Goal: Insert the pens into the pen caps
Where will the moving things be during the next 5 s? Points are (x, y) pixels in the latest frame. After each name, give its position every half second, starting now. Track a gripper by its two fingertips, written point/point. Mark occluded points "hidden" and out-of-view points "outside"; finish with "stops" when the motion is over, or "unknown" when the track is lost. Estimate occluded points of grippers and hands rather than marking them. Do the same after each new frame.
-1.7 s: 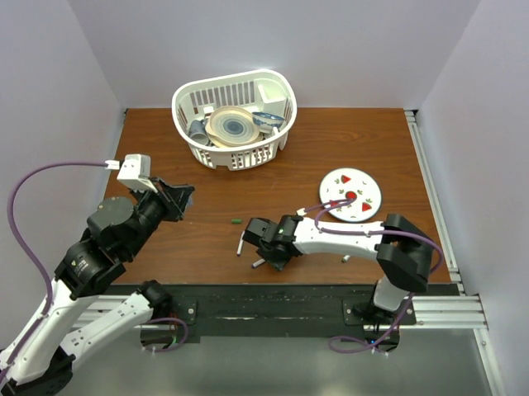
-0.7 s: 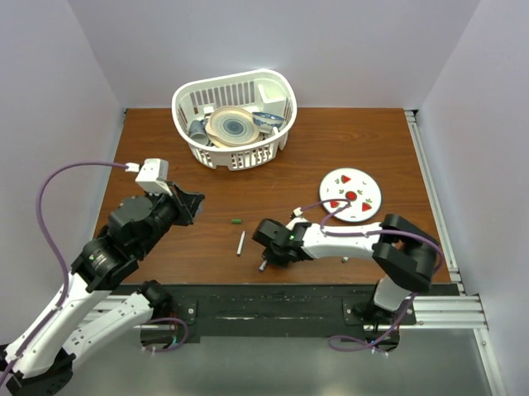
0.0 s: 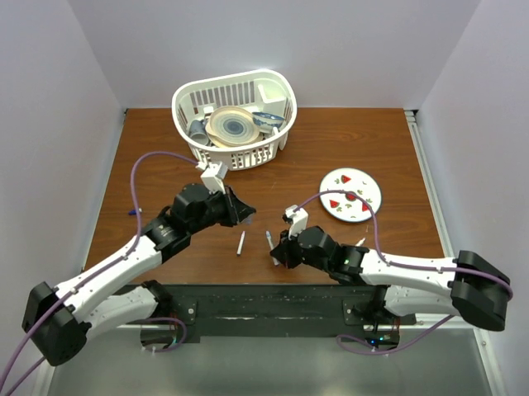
gray-lavender pen: (272, 247) (267, 246) (263, 245) (260, 245) (258, 244) (256, 241) (254, 236) (251, 228) (253, 227) stops
translucent lavender pen cap: (248, 219) (253, 214) (255, 211) (253, 211) (253, 211) (252, 213) (251, 213) (249, 207) (252, 205) stops
robot's left gripper: (253, 209)/(253, 209) (262, 205)/(262, 205) (257, 199)/(257, 199) (255, 201)/(255, 201) (254, 200)/(254, 200) (254, 200)/(254, 200) (252, 203)/(253, 203) (251, 202)/(253, 203) (256, 210)/(259, 213) (260, 215)/(260, 215) (260, 216)/(260, 216)
robot's right gripper: (272, 252)/(273, 252) (266, 249)/(266, 249) (263, 249)/(263, 249) (260, 249)/(261, 249) (257, 248)/(257, 248) (256, 246)/(256, 246) (254, 241)/(254, 240) (250, 233)/(251, 233) (253, 226)/(253, 226) (249, 231)/(256, 225) (245, 239)/(250, 233)

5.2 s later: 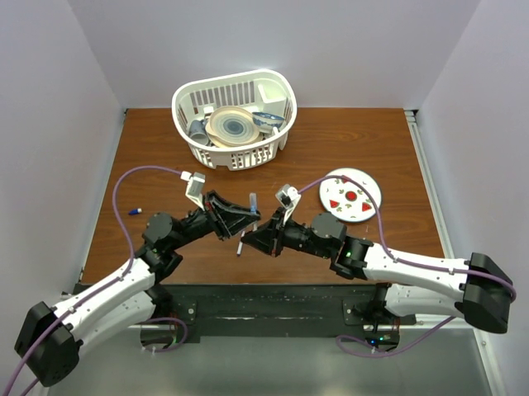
gray-lavender pen: (255, 223) (254, 232) (253, 233) (252, 236) (250, 234) (251, 229) (254, 226) (259, 229) (268, 233) (278, 237) (268, 229)
translucent lavender pen cap: (253, 200) (250, 209) hidden (248, 221) (243, 220) (243, 217) (248, 215) (250, 218) hidden hidden (250, 215)
robot's left gripper: (259, 213)/(260, 216) (259, 198)/(267, 212) (264, 202)/(268, 209) (265, 210)/(266, 211) (256, 207)/(256, 208) (254, 200)/(255, 201) (261, 196)/(261, 197) (262, 202)/(262, 203) (264, 199)/(265, 199) (270, 210)/(271, 210) (253, 199)/(254, 200)
robot's right gripper: (243, 238)/(243, 237) (243, 247)/(244, 246) (243, 250)/(244, 249) (243, 251)/(244, 249) (246, 248)/(247, 246) (250, 241)/(251, 240) (252, 241)/(253, 239) (260, 243)/(261, 242) (267, 236)/(269, 234) (262, 233)/(265, 231) (243, 217)/(244, 215)

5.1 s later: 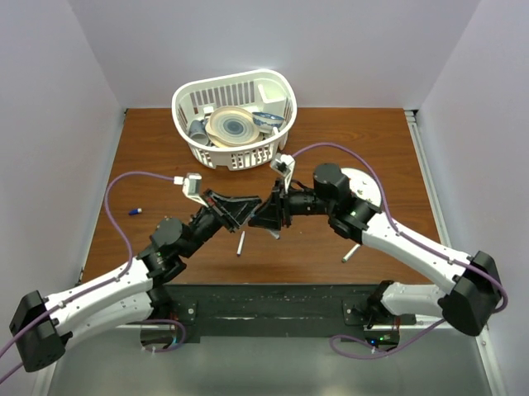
gray-lavender pen: (265, 227) (272, 231) (275, 235) (273, 237) (276, 240) stops
translucent lavender pen cap: (250, 215) hidden hidden hidden (281, 224) stops
short white pen: (241, 243) (241, 243) (241, 243) (241, 243) (241, 243) (240, 243) (240, 243) (258, 240) (272, 222) stops
robot's left gripper: (260, 200)/(261, 201) (277, 207)/(278, 208) (283, 214)/(284, 214) (271, 215)/(277, 216) (246, 197)/(262, 199) (229, 232)/(242, 235) (239, 239)/(242, 240) (259, 236)/(259, 236) (272, 218)/(272, 218) (272, 220)/(272, 220) (266, 220)/(273, 221)
robot's right gripper: (249, 219)/(251, 215) (283, 232)/(293, 215) (289, 236)/(303, 222) (297, 232)/(313, 220) (298, 233)/(314, 222) (297, 233)/(314, 223) (298, 236)/(314, 226) (286, 243)/(297, 239) (270, 241)/(275, 236) (265, 237)/(268, 234) (266, 231)/(266, 231)

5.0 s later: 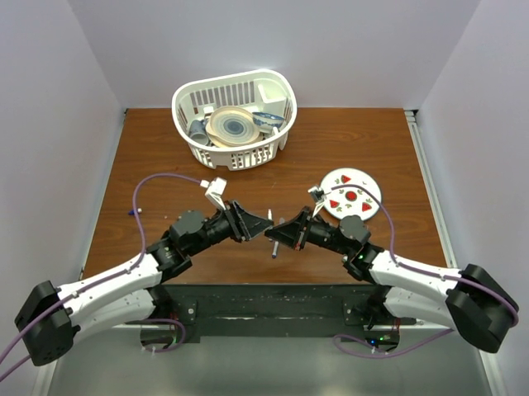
short white pen: (270, 224) (281, 233) (285, 235) (285, 233) (286, 233) (288, 233) (302, 232) (316, 230) (327, 231) (334, 231) (337, 233)
blue pen cap with white tip: (135, 211) (135, 211) hidden (135, 211) (135, 211) (135, 211) hidden hidden hidden hidden (236, 247)
robot's left gripper: (266, 220)/(272, 221) (214, 194)/(232, 179) (139, 211)/(143, 189) (126, 213)/(130, 194) (128, 218)/(132, 201) (132, 217)/(135, 207) (160, 188)/(160, 188) (214, 190)/(214, 190) (235, 246)/(235, 246) (239, 242)/(238, 247) (240, 189)/(246, 220)
robot's right gripper: (266, 231)/(266, 231) (277, 239)/(277, 239) (282, 242)/(283, 241) (283, 241)/(283, 241) (283, 239)/(283, 239) (285, 240)/(285, 240) (289, 238)/(289, 238) (312, 236)/(312, 236) (322, 236)/(323, 236) (329, 237)/(329, 237) (332, 238)/(333, 238)

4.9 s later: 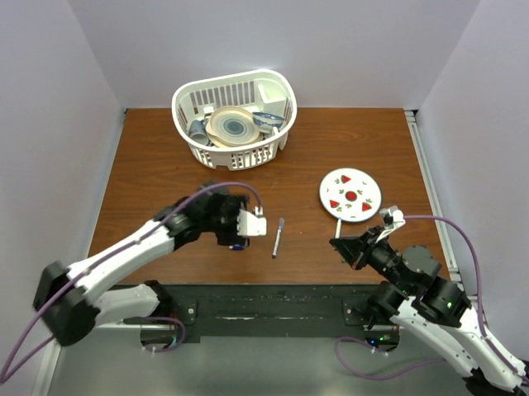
short white pen: (337, 233) (338, 233) (340, 234) (341, 234) (341, 234) (334, 237) (294, 246) (271, 251) (270, 247) (271, 244) (270, 241)
blue pen cap with white tip: (236, 247) (236, 247) (236, 247) (236, 247) (236, 247) (238, 245) (254, 213) (258, 211) (263, 214) stops
robot's left gripper: (242, 207)/(242, 233) (214, 174)/(234, 175) (230, 236)/(236, 223) (233, 252)/(238, 241) (232, 254)/(237, 243) (234, 250)/(234, 250) (255, 214)/(255, 214) (259, 210)/(259, 210) (264, 213)/(264, 213) stops
robot's right gripper: (332, 238)/(332, 238) (333, 238)/(333, 238) (335, 238)/(335, 238) (335, 239)/(335, 239) (335, 239)/(336, 239) (332, 240)/(332, 240) (291, 253)/(291, 252) (269, 259)/(269, 258) (268, 253)/(268, 253) stops

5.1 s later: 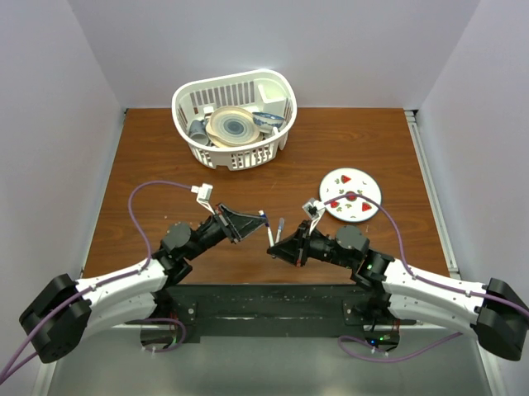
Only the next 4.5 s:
short white pen: (270, 240) (270, 241) (270, 243) (270, 247) (269, 246) (270, 241) (268, 239) (263, 235) (266, 232) (260, 231)
blue pen cap with white tip: (264, 219) (264, 222) (264, 226) (262, 230) (262, 229) (263, 225) (260, 222) (254, 218) (263, 216) (262, 214)
robot's left gripper: (265, 218)/(265, 218) (266, 222)/(266, 222) (267, 225)/(267, 225) (264, 233)/(264, 233) (264, 233)/(264, 233) (267, 230)/(267, 230) (266, 227)/(266, 227) (259, 221)/(259, 221) (267, 214)/(268, 214) (261, 215)/(261, 215)
robot's right gripper: (268, 249)/(268, 249) (268, 251)/(268, 251) (268, 251)/(268, 251) (270, 254)/(270, 253) (269, 251)/(269, 251) (270, 246)/(270, 246) (268, 242)/(268, 242) (261, 241)/(261, 240) (278, 250)/(283, 239) (306, 239)/(319, 236)

